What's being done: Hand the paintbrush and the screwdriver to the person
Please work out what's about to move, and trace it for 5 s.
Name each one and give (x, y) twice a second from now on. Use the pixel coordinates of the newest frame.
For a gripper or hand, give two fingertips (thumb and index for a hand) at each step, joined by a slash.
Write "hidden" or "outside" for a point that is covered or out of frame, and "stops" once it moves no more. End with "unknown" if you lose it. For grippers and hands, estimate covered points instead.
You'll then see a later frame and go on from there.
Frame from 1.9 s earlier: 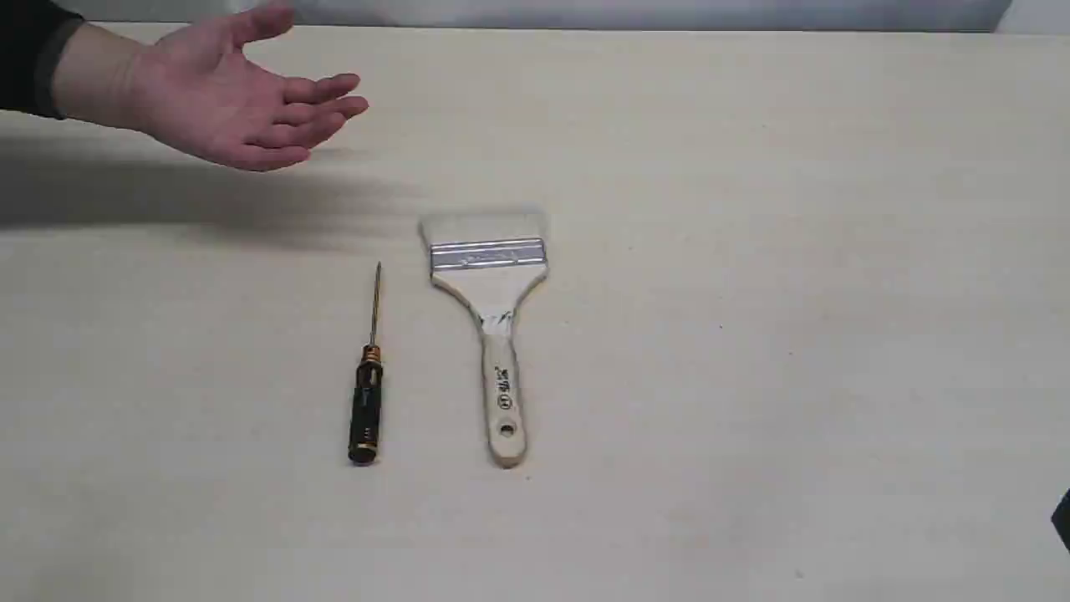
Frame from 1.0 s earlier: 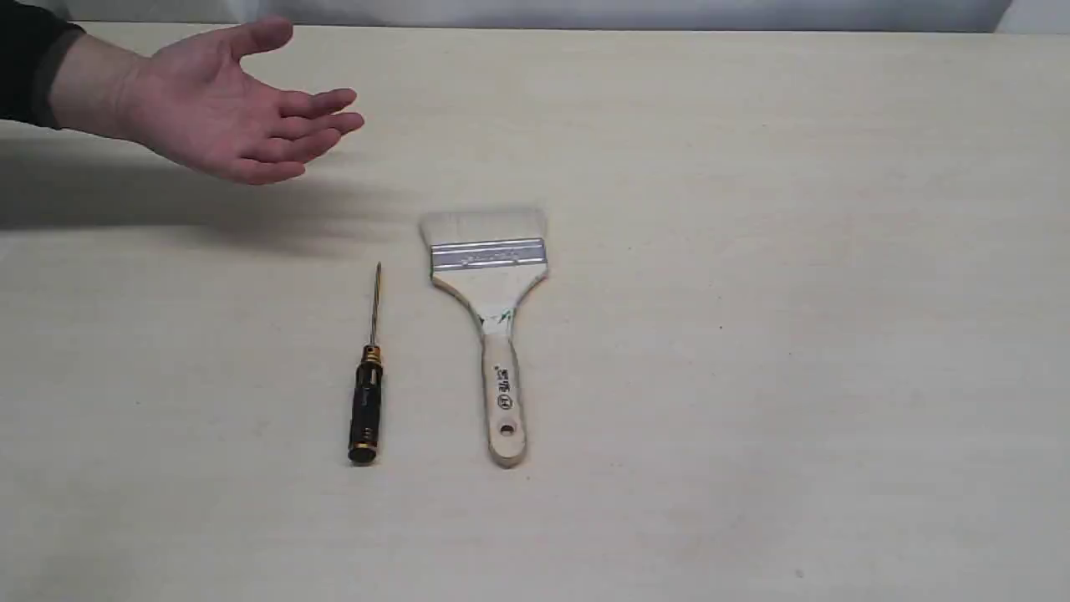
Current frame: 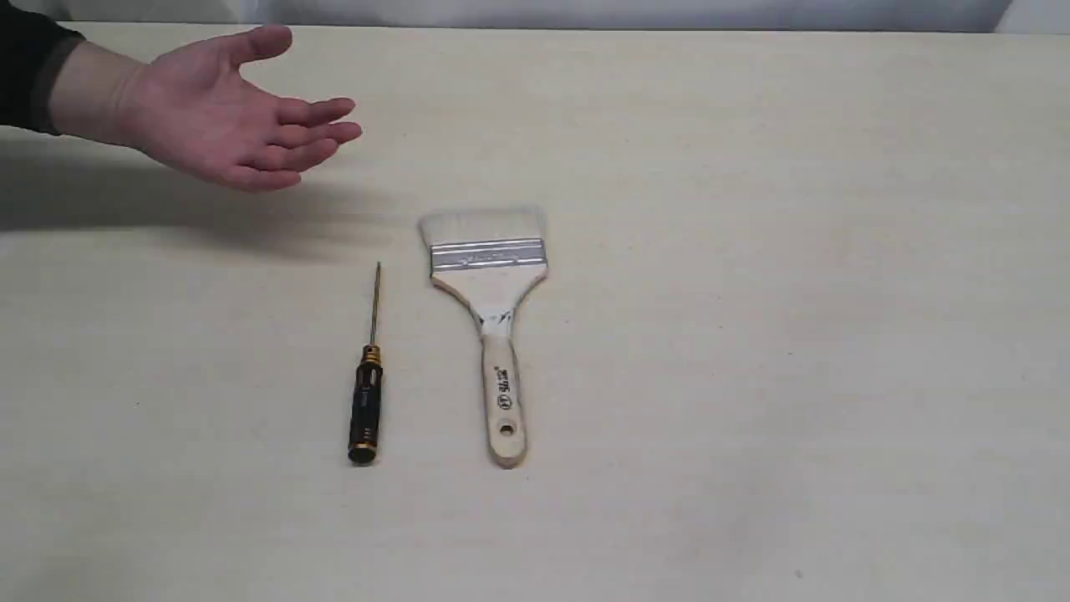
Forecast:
wide wooden paintbrush: (492, 318) (492, 318) (492, 318) (492, 318) (492, 319) (493, 323) (498, 326) (497, 324) (502, 285) (468, 148) (224, 25)
person's hand: (288, 37)/(351, 105) (289, 40)/(351, 109) (289, 38)/(353, 105) (288, 33)/(353, 100) (289, 33)/(354, 100) (292, 40)/(357, 107) (290, 52)/(353, 121) (291, 54)/(355, 121) (295, 48)/(359, 117) (300, 46)/(365, 114) (298, 40)/(376, 119)
robot's right gripper: outside outside outside (617, 106)/(690, 93) (473, 267)/(535, 251) (466, 350)/(527, 331) (461, 355)/(526, 345) (471, 356)/(528, 347) (515, 354)/(548, 343) (492, 209)/(530, 194) (193, 41)/(239, 27)

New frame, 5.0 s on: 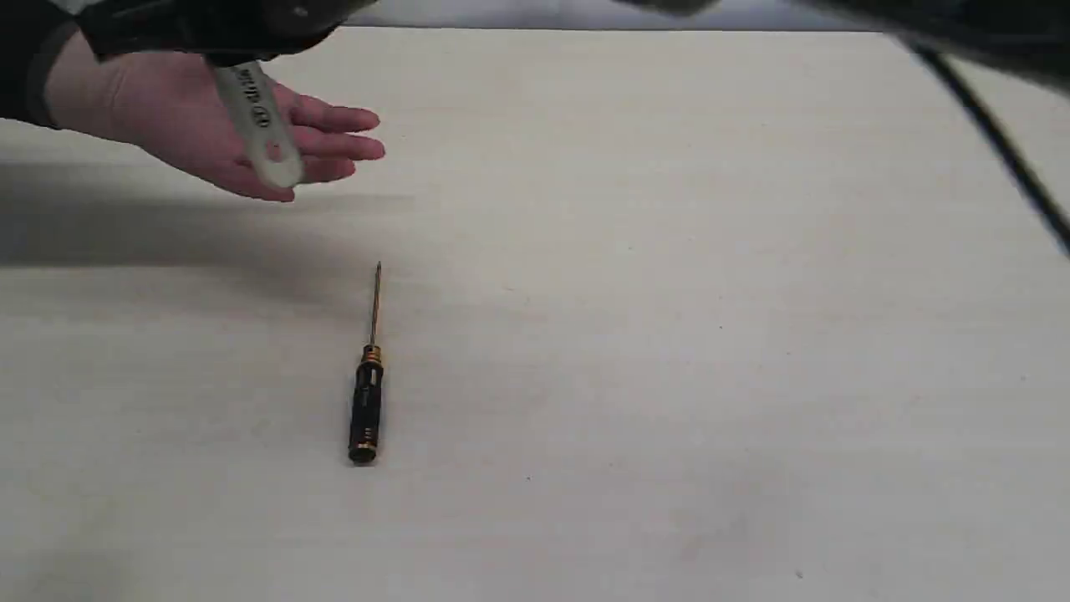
wide wooden paintbrush: (224, 25) (206, 127) hidden hidden hidden hidden hidden hidden hidden hidden hidden
black and gold screwdriver: (368, 375) (368, 375) (368, 375) (368, 375) (370, 364) (360, 306) (280, 222) (206, 174) hidden hidden hidden
person's hand: (298, 40)/(376, 119) (294, 130)/(369, 204) outside outside (304, 7)/(373, 66) (314, 43)/(377, 121) (295, 91)/(371, 174) (232, 139)/(327, 209) outside outside outside
robot's right gripper: (193, 41)/(239, 27) (207, 188)/(272, 160) (301, 197)/(379, 166) (334, 303)/(401, 271) (343, 402)/(399, 373) (327, 272)/(355, 257) (210, 89)/(244, 76) (214, 212)/(276, 175) outside outside (741, 65)/(750, 59)

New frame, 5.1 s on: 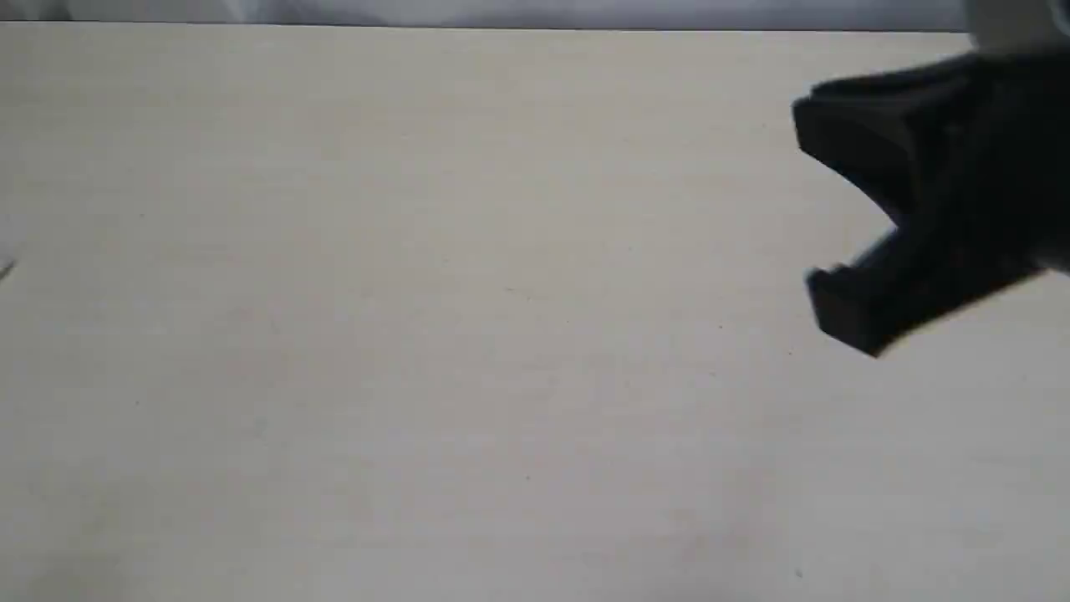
robot's right gripper: (803, 106)/(812, 100) (1001, 264)/(1007, 262) outside outside outside outside outside outside outside outside outside

